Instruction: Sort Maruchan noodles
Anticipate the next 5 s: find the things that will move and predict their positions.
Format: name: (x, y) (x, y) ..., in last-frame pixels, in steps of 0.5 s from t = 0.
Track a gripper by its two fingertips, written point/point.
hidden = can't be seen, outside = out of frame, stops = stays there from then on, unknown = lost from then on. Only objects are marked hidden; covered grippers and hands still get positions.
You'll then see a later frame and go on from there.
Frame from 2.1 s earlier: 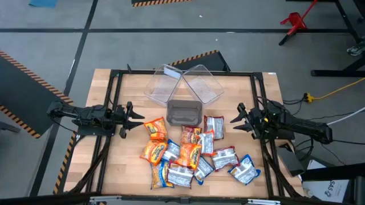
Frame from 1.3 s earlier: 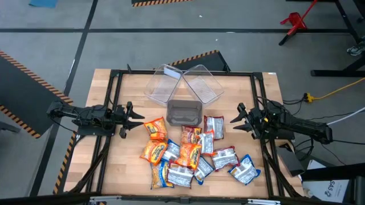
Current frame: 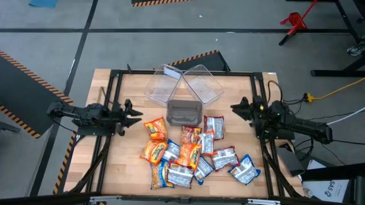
robot's left gripper: (142, 114)/(141, 118) (119, 99)/(115, 103) (112, 88)/(108, 91) (136, 92)/(136, 95) (149, 111)/(150, 118) (145, 115)/(149, 120) (147, 118)/(151, 122) (147, 121)/(151, 124) (152, 126)/(155, 129) (155, 130)/(157, 131) (157, 131)/(157, 131)
robot's right gripper: (232, 108)/(231, 105) (238, 90)/(237, 90) (237, 91)/(237, 90) (239, 90)/(238, 89) (234, 96)/(234, 93) (232, 98)/(233, 95) stops

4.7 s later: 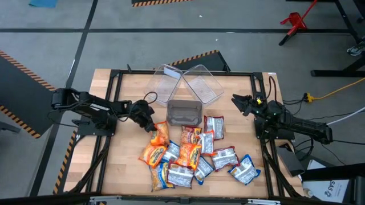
orange noodle packet: (159, 134) (160, 135) (160, 130) (158, 105) (156, 79) (156, 76) (162, 77) (166, 79) (166, 81) (165, 83) (164, 84)
robot's left gripper: (156, 131)/(156, 131) (158, 131)/(158, 131) (158, 129)/(158, 129) (159, 108)/(159, 108) (153, 78)/(153, 78) (154, 73)/(154, 73) (161, 73)/(161, 73) (166, 77)/(166, 77) (164, 77)/(166, 78) (163, 74)/(166, 76) (165, 79)/(168, 82)

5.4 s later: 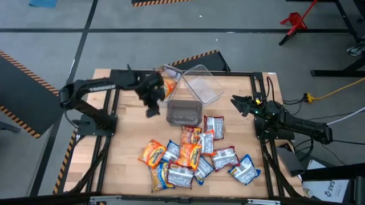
orange noodle packet: (152, 154) (152, 154) (152, 154) (152, 154) (147, 159) (147, 158) (150, 153) (154, 138) (158, 110) (157, 83) (161, 88)
robot's left gripper: (159, 112)/(159, 117) (155, 134)/(153, 140) (162, 143)/(157, 149) (163, 145)/(158, 151) (159, 152)/(154, 157) (156, 153)/(156, 153) (158, 147)/(158, 147) (156, 132)/(156, 132) (157, 101)/(157, 101) (154, 77)/(154, 77) (160, 82)/(160, 82)

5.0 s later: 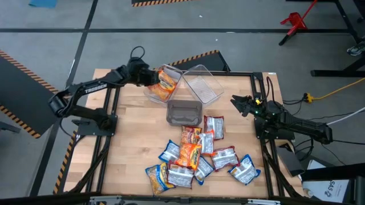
robot's left gripper: (160, 82)/(160, 82) (160, 88)/(161, 88) (158, 87)/(161, 88) (155, 80)/(158, 81) (158, 83)/(160, 85) (160, 93)/(163, 95) (164, 80)/(166, 82) (172, 111)/(172, 114) (168, 148)/(167, 153) (172, 166)/(172, 171) (170, 165)/(172, 170)
robot's right gripper: (230, 100)/(232, 96) (230, 100)/(232, 96) (230, 100)/(232, 96) (230, 100)/(232, 96) (230, 100)/(232, 96) (230, 100)/(232, 96) (230, 100)/(232, 96) (230, 102)/(231, 98) (228, 108)/(229, 103) stops

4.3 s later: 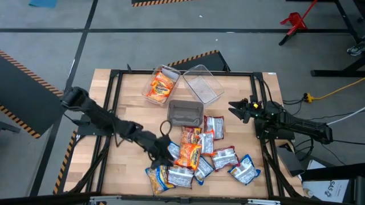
dark red and white noodle packet: (180, 175) (181, 176) (181, 177) (182, 176) (183, 176) (172, 160) (168, 157) (166, 157) (165, 158) stops
robot's left gripper: (174, 161)/(173, 167) (169, 166)/(171, 170) (172, 165)/(175, 168) (176, 163)/(178, 165) (180, 161)/(180, 161) (174, 146)/(174, 146) (169, 140)/(169, 141) (167, 142)/(167, 147) (165, 142)/(165, 149) stops

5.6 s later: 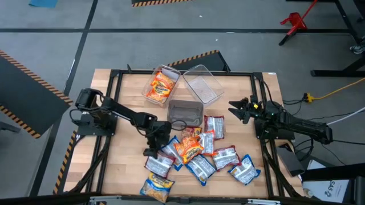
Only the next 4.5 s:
dark red and white noodle packet: (159, 163) (159, 164) (165, 157) (176, 127) (188, 98) (199, 73) (198, 78) (197, 81) stops
robot's left gripper: (159, 154)/(157, 159) (157, 157)/(157, 157) (162, 150)/(162, 150) (170, 122)/(170, 122) (182, 90)/(182, 90) (195, 70)/(195, 70) (193, 76)/(193, 76) (192, 78)/(193, 79) (195, 69)/(197, 71) (181, 100)/(181, 103)

